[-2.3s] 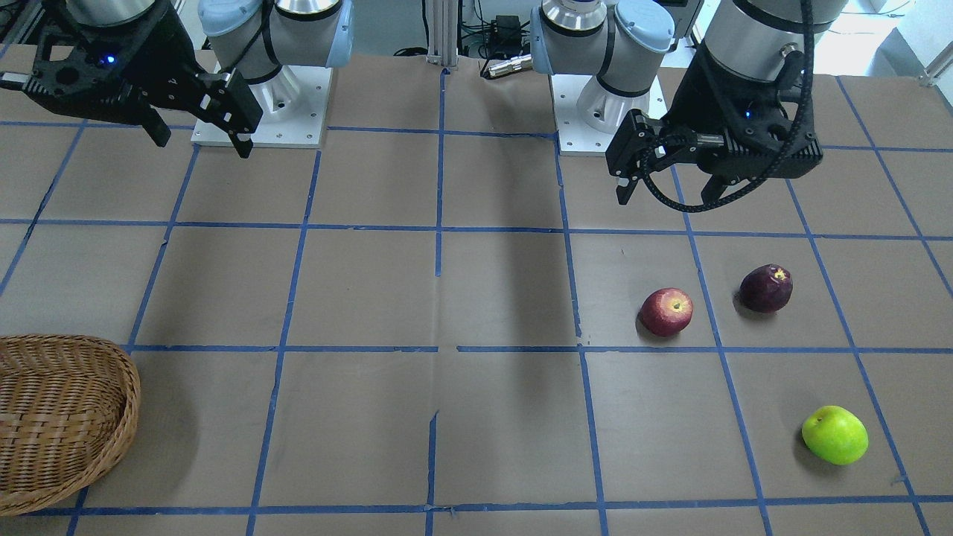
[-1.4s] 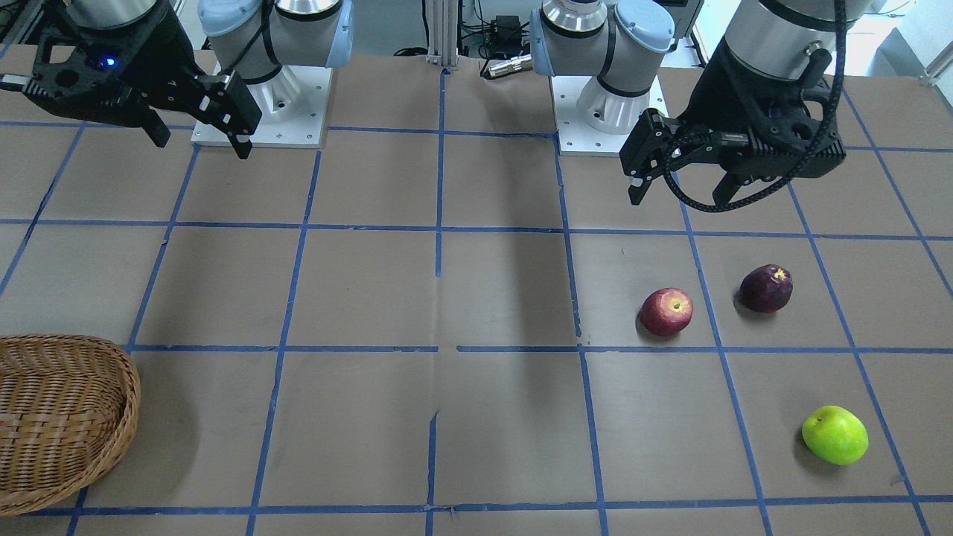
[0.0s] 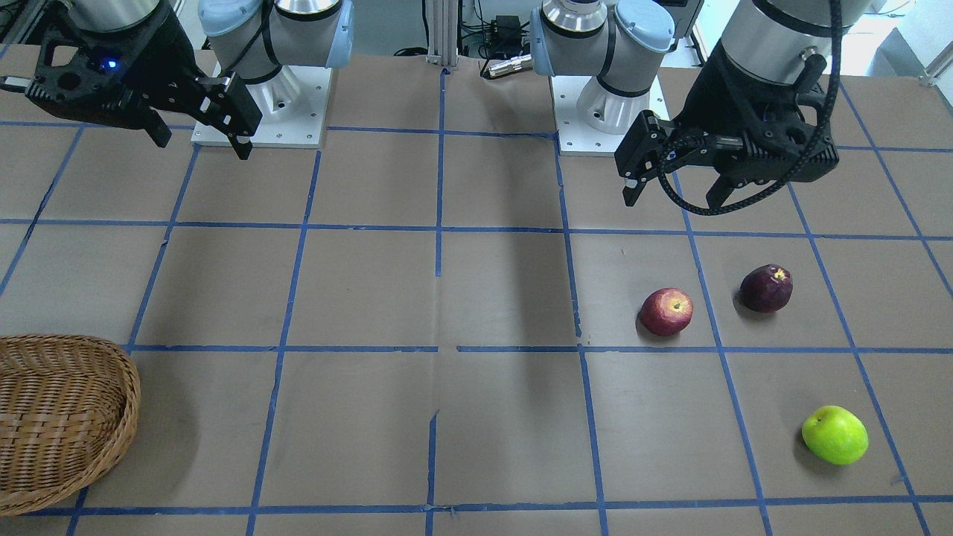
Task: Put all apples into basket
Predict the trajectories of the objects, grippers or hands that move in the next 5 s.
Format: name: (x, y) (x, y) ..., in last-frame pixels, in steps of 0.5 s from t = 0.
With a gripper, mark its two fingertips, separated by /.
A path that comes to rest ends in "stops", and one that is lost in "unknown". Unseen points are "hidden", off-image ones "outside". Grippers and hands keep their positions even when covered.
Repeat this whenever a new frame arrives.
red apple: (666, 311) (666, 311) (666, 311) (666, 311) (666, 311) (666, 311) (666, 311) (666, 311) (668, 311) (659, 314) (604, 330)
robot's left gripper: (706, 206)/(630, 202) (702, 201)/(626, 197) (697, 197)/(623, 193) (706, 222)/(638, 216) (749, 279)/(693, 272) (730, 299)/(679, 292) (703, 316)/(655, 308) (698, 316)/(650, 310) (697, 313)/(650, 309) (690, 313)/(652, 310) (672, 325)/(630, 323)

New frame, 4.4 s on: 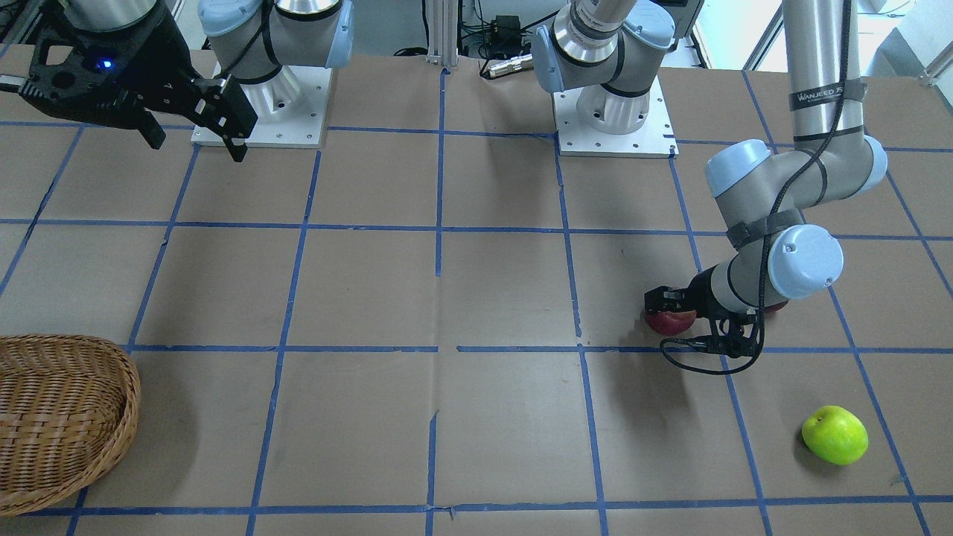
red apple: (670, 311) (614, 327) (559, 343) (509, 354) (478, 354) (446, 354) stops
robot's left gripper: (692, 312)/(650, 310) (686, 320)/(645, 318) (583, 337)/(541, 339) (489, 352)/(444, 354) (463, 352)/(418, 353) (462, 352)/(417, 352) (487, 343)/(429, 343) (608, 333)/(544, 330) (723, 326)/(659, 321) (838, 316)/(781, 307) (819, 297)/(772, 288)
robot's right gripper: (238, 155)/(162, 142) (237, 155)/(161, 142) (236, 156)/(160, 144) (238, 156)/(162, 144) (233, 161)/(157, 148) (243, 179)/(171, 166) (259, 208)/(192, 196) (270, 224)/(205, 209) (349, 277)/(289, 259) (421, 325)/(365, 305) (466, 366)/(412, 347)

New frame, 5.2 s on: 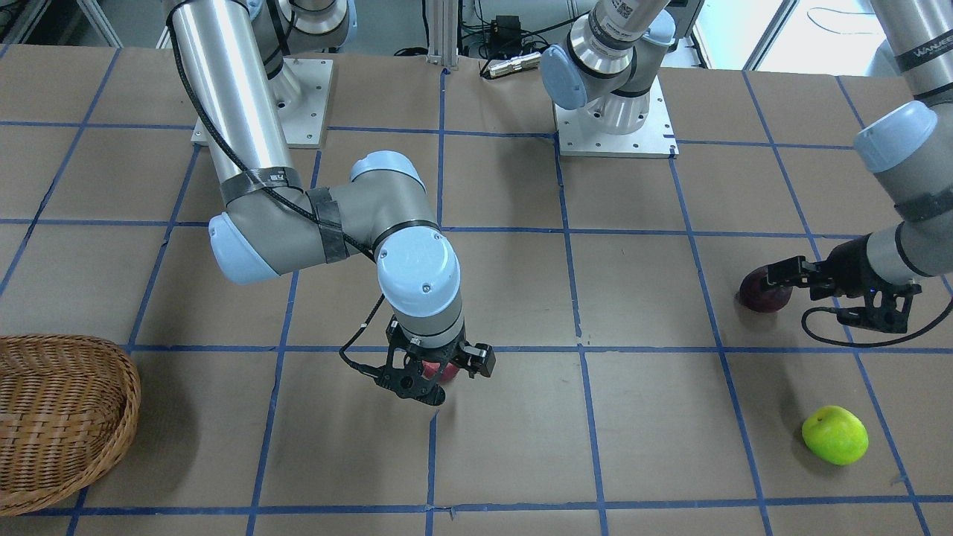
red apple: (439, 354) (439, 354) (439, 354) (422, 352) (347, 358) (198, 377) (49, 396) (4, 411) (10, 421) stops
dark purple apple: (765, 287) (763, 288) (761, 289) (766, 299) (727, 312) (625, 326) (522, 339) (466, 347) (442, 350) stops
robot's left gripper: (804, 293)/(759, 285) (789, 286)/(748, 278) (784, 286)/(743, 278) (795, 289)/(759, 281) (760, 314)/(716, 302) (629, 331)/(585, 326) (530, 333)/(486, 332) (484, 338)/(440, 337) (468, 340)/(424, 338) (521, 352)/(464, 349) (707, 356)/(650, 345)
robot's right gripper: (469, 370)/(417, 351) (463, 355)/(411, 336) (465, 355)/(415, 337) (463, 351)/(420, 338) (343, 348)/(293, 327) (85, 365)/(30, 345) (12, 394)/outside (9, 413)/outside (31, 418)/outside (43, 396)/outside (213, 363)/(151, 338)

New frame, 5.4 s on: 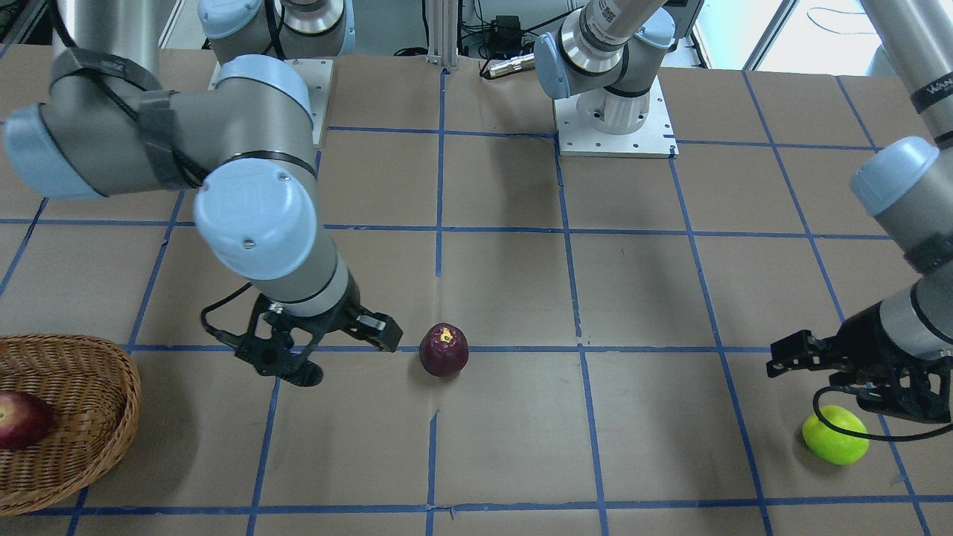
dark purple apple: (442, 350) (442, 350) (442, 350) (442, 350) (399, 356) (355, 362) (259, 363) hidden hidden hidden hidden
green apple: (835, 435) (835, 435) (835, 435) (835, 435) (838, 435) (841, 435) (798, 426) (664, 398) (530, 371) (455, 356) (447, 356)
robot's left gripper: (824, 384)/(767, 372) (879, 422)/(818, 404) (896, 435)/(836, 407) (884, 444)/(829, 409) (868, 451)/(816, 414) (862, 456)/(817, 424) (827, 443)/(782, 415) (660, 404)/(610, 388) (514, 356)/(465, 354) (471, 355)/(425, 357) (476, 359)/(417, 360)
robot's right gripper: (373, 342)/(314, 316) (448, 334)/(394, 310) (462, 354)/(410, 331) (469, 360)/(419, 338) (466, 365)/(423, 346) (435, 377)/(390, 355) (217, 377)/(169, 352) outside outside outside outside

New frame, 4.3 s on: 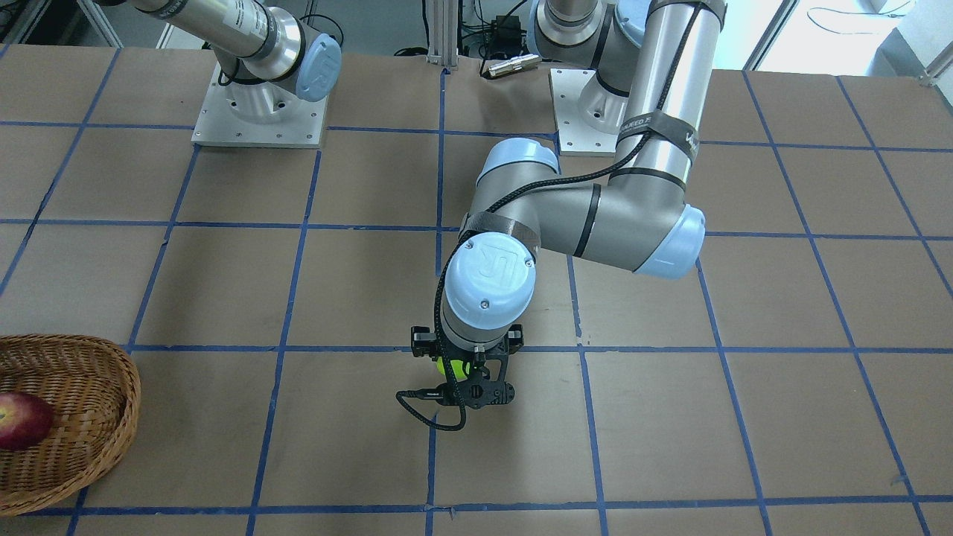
green apple: (459, 356) (451, 356) (443, 356) (435, 356) (435, 356) (435, 356) (436, 355) (441, 353) (446, 351) (387, 353) (306, 358)
robot's left gripper: (486, 353)/(439, 354) (464, 357)/(416, 358) (531, 344)/(464, 340) (676, 248)/(601, 238) (703, 205)/(628, 201) (699, 205)/(623, 201) (702, 205)/(626, 201) (701, 202)/(624, 197) (683, 183)/(610, 177) (679, 181)/(607, 175) (678, 198)/(607, 193)
robot's right gripper: outside outside outside (94, 325)/(29, 305) (320, 392)/(262, 364) (410, 406)/(354, 380) (448, 388)/(394, 367) (464, 371)/(412, 353) (470, 359)/(423, 344) (451, 361)/(406, 347) (294, 379)/(243, 359)

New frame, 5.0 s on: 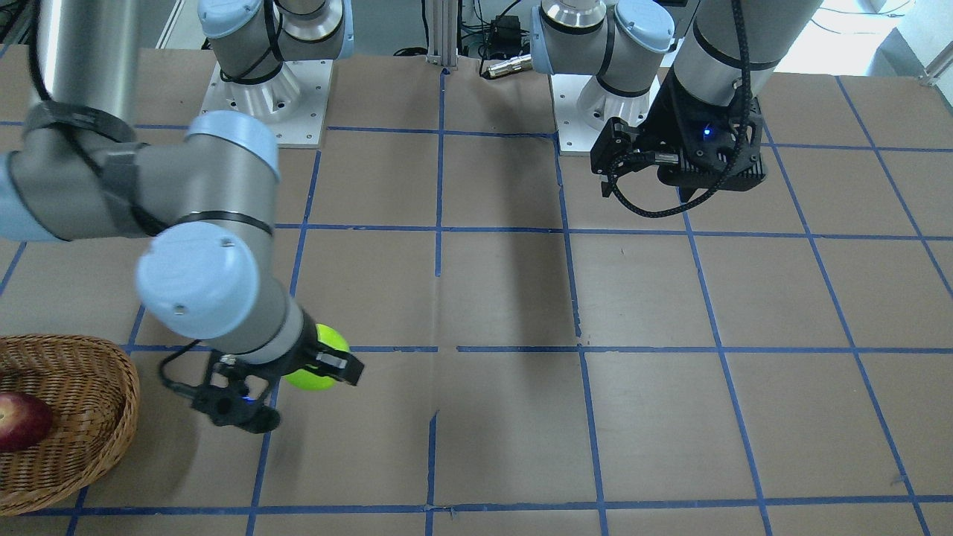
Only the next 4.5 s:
green apple: (314, 357) (228, 367) (141, 376) (54, 385) (64, 387) (77, 389) (86, 390) stops
robot's left gripper: (678, 198)/(607, 193) (677, 194)/(605, 188) (676, 193)/(605, 188) (677, 188)/(605, 182) (682, 186)/(610, 182) (684, 183)/(612, 179) (688, 169)/(614, 166) stops
robot's right gripper: (313, 376)/(263, 357) (134, 386)/(80, 369) (88, 384)/(35, 372) (79, 398)/(26, 386) (74, 405)/(17, 394) (65, 348)/outside (153, 231)/(76, 216) (252, 201)/(176, 189) (274, 184)/(203, 174) (265, 191)/(192, 183)

